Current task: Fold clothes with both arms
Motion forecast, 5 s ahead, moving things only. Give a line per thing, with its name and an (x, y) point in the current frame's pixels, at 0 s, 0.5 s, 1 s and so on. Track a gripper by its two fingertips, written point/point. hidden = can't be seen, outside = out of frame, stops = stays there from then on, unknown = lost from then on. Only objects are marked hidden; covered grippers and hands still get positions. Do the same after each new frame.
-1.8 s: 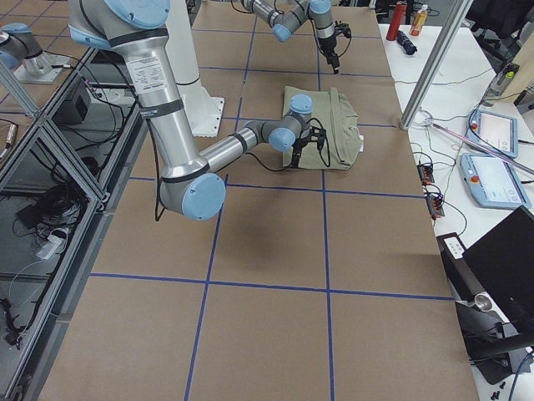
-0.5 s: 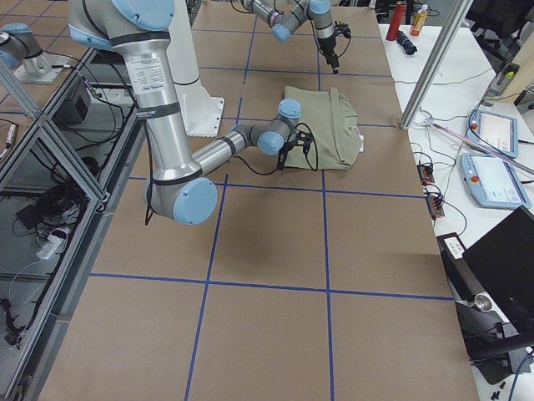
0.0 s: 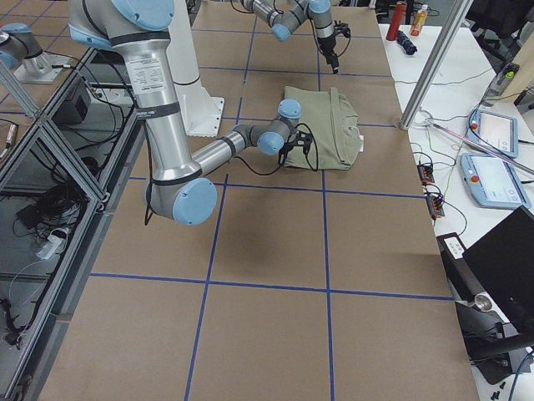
olive green shirt with tag: (321, 129) (308, 137) (295, 144) (280, 149) (263, 152) (249, 155) (249, 155) (249, 155) (249, 155) (249, 155) (268, 146)
robot's left gripper: (329, 65)/(335, 74) (329, 65)/(335, 73) (328, 63)/(334, 72) (326, 61)/(332, 69) (315, 67)/(320, 76) (282, 88)/(286, 97) (261, 103)/(267, 111) (267, 106)/(273, 113) (268, 109)/(273, 114) (272, 111)/(272, 111) (293, 102)/(293, 102)
robot's right gripper: (282, 163)/(282, 164) (279, 164)/(279, 164) (250, 164)/(250, 164) (198, 155)/(198, 156) (183, 140)/(181, 146) (229, 116)/(222, 135) (257, 110)/(250, 130) (262, 112)/(254, 132) (263, 112)/(255, 132) (264, 110)/(257, 131) (271, 105)/(264, 126)

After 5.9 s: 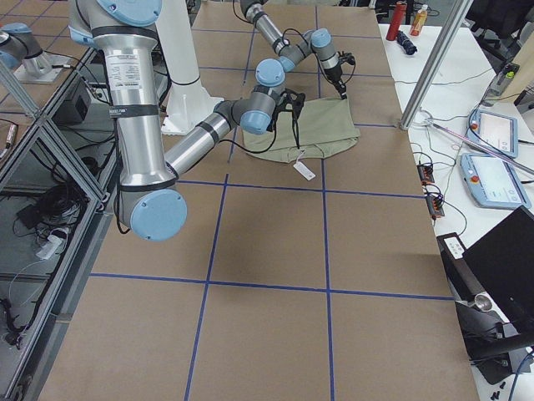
robot's left gripper: (343, 99)/(344, 99) (357, 106)/(357, 106) (359, 103)/(361, 107) (355, 88)/(357, 97) (341, 73)/(342, 82) (328, 58)/(329, 67) (325, 58)/(325, 68) (323, 60)/(323, 70) stops
robot's right gripper: (280, 107)/(273, 128) (279, 108)/(272, 129) (279, 112)/(273, 133) (281, 116)/(277, 136) (278, 117)/(278, 132) (272, 125)/(275, 138) (266, 133)/(269, 146) (264, 137)/(268, 150) (264, 139)/(267, 151) stops

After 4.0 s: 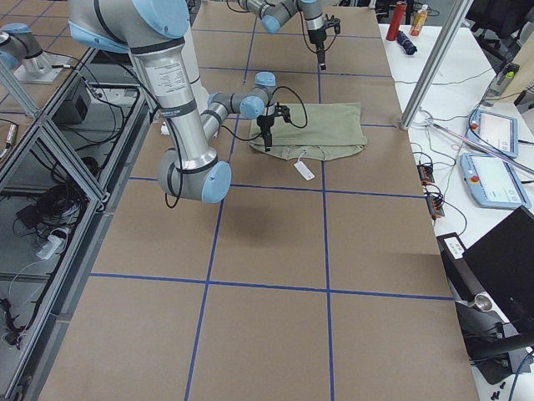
robot's right gripper: (264, 139)/(267, 151) (264, 140)/(268, 152) (265, 142)/(268, 154) (265, 144)/(268, 157) (264, 149)/(267, 161) (265, 151)/(268, 163) (277, 136)/(281, 149) (290, 135)/(296, 146) (292, 140)/(298, 151) (293, 142)/(299, 152) (297, 146)/(303, 157)

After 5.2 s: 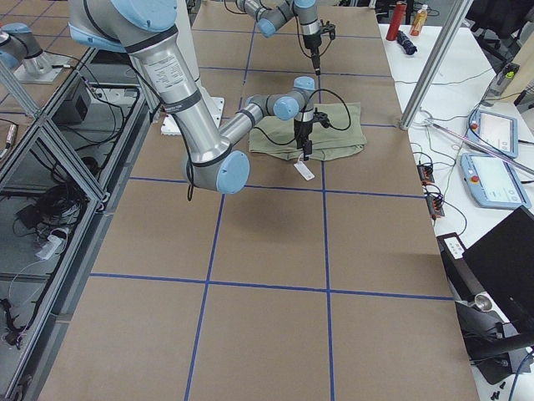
robot's right gripper: (299, 150)/(305, 160) (305, 153)/(313, 164) (321, 138)/(328, 149) (333, 141)/(340, 153) (338, 143)/(346, 155) (341, 150)/(350, 161) (346, 150)/(356, 161) (349, 135)/(359, 147) (352, 139)/(362, 150) (354, 146)/(364, 157) (359, 148)/(369, 160)

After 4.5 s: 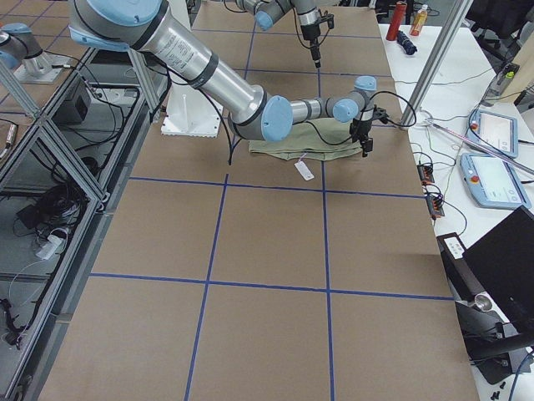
robot's left gripper: (318, 60)/(318, 68) (318, 60)/(318, 68) (305, 64)/(306, 71) (275, 82)/(279, 87) (254, 93)/(258, 99) (250, 98)/(254, 105) (253, 101)/(257, 108) (254, 104)/(257, 109) stops
robot's right gripper: (354, 146)/(364, 157) (359, 148)/(369, 160) (349, 133)/(358, 146) (318, 132)/(323, 147) (294, 128)/(295, 145) (290, 128)/(291, 146) (289, 129)/(289, 146) (288, 130)/(289, 147) (288, 131)/(288, 148) (286, 131)/(286, 148) (273, 128)/(269, 143)

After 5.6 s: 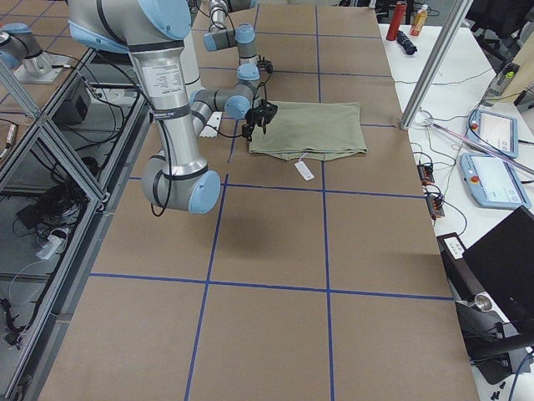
olive green shirt with tag: (307, 130) (307, 130) (307, 130) (307, 130) (307, 130) (305, 128) (302, 126) (298, 124) (288, 122) (277, 121) (284, 123)
robot's left gripper: (254, 105)/(254, 105) (254, 105)/(254, 105) (254, 105)/(254, 105) (254, 105)/(254, 105) (255, 105)/(255, 105) (255, 105)/(255, 105) (255, 103)/(255, 103) (249, 89)/(249, 90) (231, 78)/(231, 78) (238, 75)/(238, 75) (265, 76)/(266, 76)
robot's right gripper: (259, 127)/(250, 141) (256, 135)/(244, 146) (256, 139)/(243, 150) (256, 141)/(244, 151) (256, 141)/(246, 149) (252, 143)/(251, 145) (253, 137)/(252, 137) (248, 126)/(248, 127) (226, 112)/(226, 112) (231, 110)/(231, 111) (260, 113)/(259, 114)

